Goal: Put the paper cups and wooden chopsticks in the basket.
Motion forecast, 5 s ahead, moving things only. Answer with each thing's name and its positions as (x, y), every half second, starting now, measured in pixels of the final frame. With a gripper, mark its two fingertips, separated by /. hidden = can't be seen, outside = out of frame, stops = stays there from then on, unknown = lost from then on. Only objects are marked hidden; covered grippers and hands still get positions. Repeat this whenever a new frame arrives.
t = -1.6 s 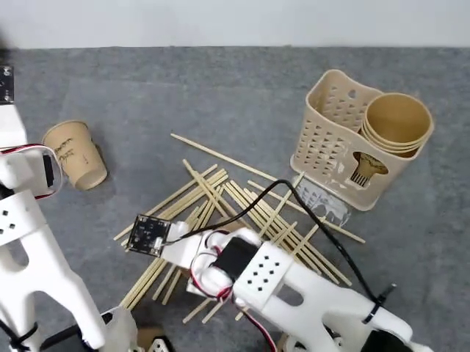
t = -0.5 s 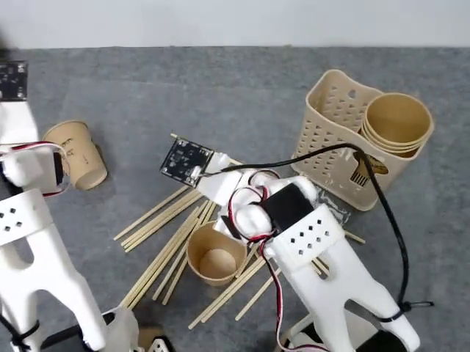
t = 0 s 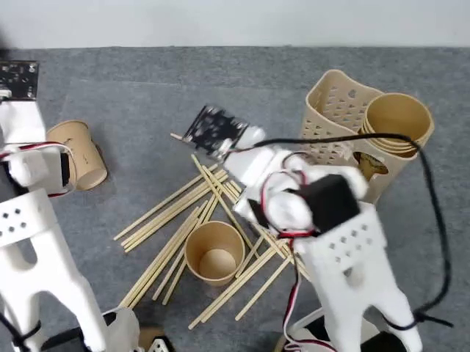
brown paper cup: (215, 254) (215, 254) (215, 254) (215, 254) (219, 257) (255, 231) (332, 155) (362, 134) (380, 128) (397, 122) (396, 121)
left gripper: (34, 161)/(56, 163) (37, 168)/(60, 169) (40, 172)/(63, 173) (41, 173)/(64, 174) stops
right gripper: (251, 220)/(270, 202) (247, 227)/(267, 210) (238, 243)/(258, 225) (227, 258)/(245, 242) (232, 254)/(241, 245) (271, 226)/(278, 220) (354, 165)/(362, 160) (383, 147)/(391, 143) (398, 141)/(407, 137) (413, 134)/(422, 131) (412, 136)/(421, 133)

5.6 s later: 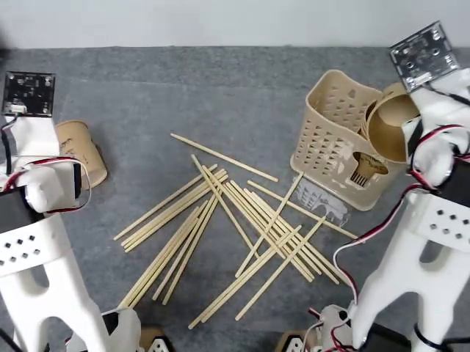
brown paper cup: (75, 155) (75, 155) (75, 155) (75, 155) (75, 155) (75, 155) (77, 148) (83, 131) (90, 115) (93, 108) (93, 115)
left gripper: (43, 173)/(67, 175) (43, 173)/(67, 175) (43, 172)/(67, 174) (42, 171)/(66, 173) (46, 167)/(72, 171) (60, 158)/(87, 168) (69, 153)/(98, 167) (73, 153)/(101, 170) (77, 153)/(105, 172) (74, 145)/(98, 162) (62, 125)/(73, 132)
right gripper: (412, 131)/(421, 128) (408, 131)/(420, 127) (404, 122)/(422, 117) (400, 111)/(423, 106) (379, 118)/(405, 110) (332, 151)/(356, 139) (308, 173)/(330, 157) (318, 177)/(340, 161) (329, 181)/(351, 165) (334, 185)/(356, 169) (332, 190)/(354, 174)

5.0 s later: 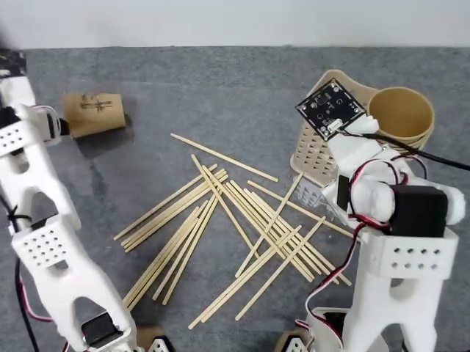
brown paper cup: (93, 115) (94, 111) (102, 113) (111, 112) (107, 103) (90, 79) (124, 53) (222, 38) (321, 23) (361, 64) (362, 88)
left gripper: (62, 125)/(73, 132) (79, 120)/(98, 140) (89, 122)/(109, 146) (100, 124)/(120, 149) (102, 119)/(117, 136) (90, 99)/(95, 106) (120, 75)/(125, 81) (211, 62)/(215, 70) (301, 50)/(305, 58) (343, 88)/(346, 95) (348, 108)/(350, 115)
right gripper: (332, 190)/(354, 174) (330, 190)/(352, 174) (330, 190)/(352, 174) (330, 190)/(352, 174) (330, 190)/(352, 174) (336, 210)/(359, 195) (341, 245)/(364, 231) (332, 258)/(354, 245) (323, 270)/(344, 259) stops

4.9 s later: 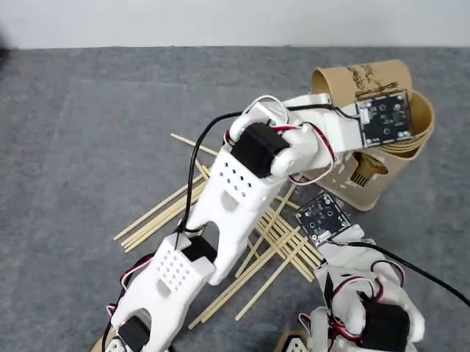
brown paper cup: (362, 89) (363, 84) (370, 84) (393, 99) (403, 111) stops
left gripper: (348, 109)/(350, 116) (347, 103)/(350, 111) (358, 102)/(360, 111) (375, 100)/(376, 128) (351, 83)/(353, 128) (249, 91)/(261, 129) (128, 125)/(150, 148) (75, 178)/(96, 189) (66, 212)/(88, 217) (74, 231)/(96, 234) (84, 242)/(105, 246)
right gripper: (322, 270)/(342, 259) (322, 270)/(342, 259) (322, 270)/(342, 259) (322, 270)/(342, 259) (322, 270)/(342, 259) (322, 269)/(342, 258) (321, 265)/(342, 254) (317, 249)/(337, 237) (296, 232)/(316, 219) (265, 220)/(285, 208) (232, 218)/(250, 204)

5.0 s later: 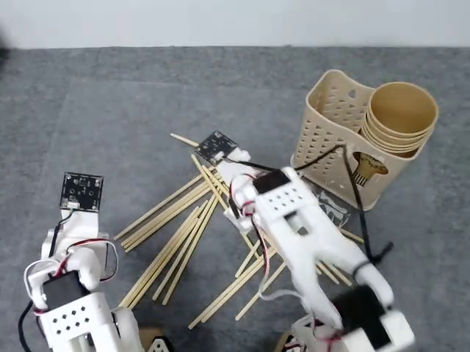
wooden chopstick: (245, 212) (244, 211) (242, 210) (238, 193) (246, 127) (313, 83) (336, 57) (346, 33) (351, 59) (352, 89) (355, 70)
right gripper: (232, 218)/(250, 204) (225, 210)/(239, 198) (225, 199)/(234, 191) (224, 182)/(228, 178) (238, 116)/(243, 112) (305, 51)/(312, 49) (337, 31)/(345, 31) (351, 4)/(359, 5) (356, 32)/(363, 33) (353, 71)/(360, 73) (358, 52)/(366, 54)

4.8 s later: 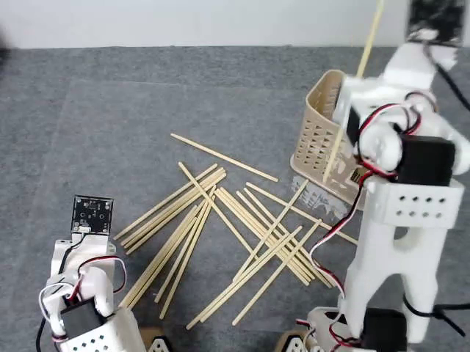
wooden chopstick: (354, 89) (358, 41) (348, 67) (338, 93) (333, 109) stops
left gripper: (87, 251)/(108, 254) (87, 251)/(108, 254) (87, 234)/(110, 242) (88, 217)/(113, 230) (96, 203)/(121, 218) (117, 192)/(137, 207) (139, 187)/(154, 200) (159, 189)/(171, 202) (164, 191)/(175, 203) (169, 195)/(178, 204) (173, 198)/(180, 205)
right gripper: (354, 79)/(361, 81) (365, 12)/(372, 13) (350, 73)/(364, 74) (335, 134)/(355, 134) (324, 179)/(346, 179) (319, 201)/(337, 202) (315, 215)/(331, 217) stops

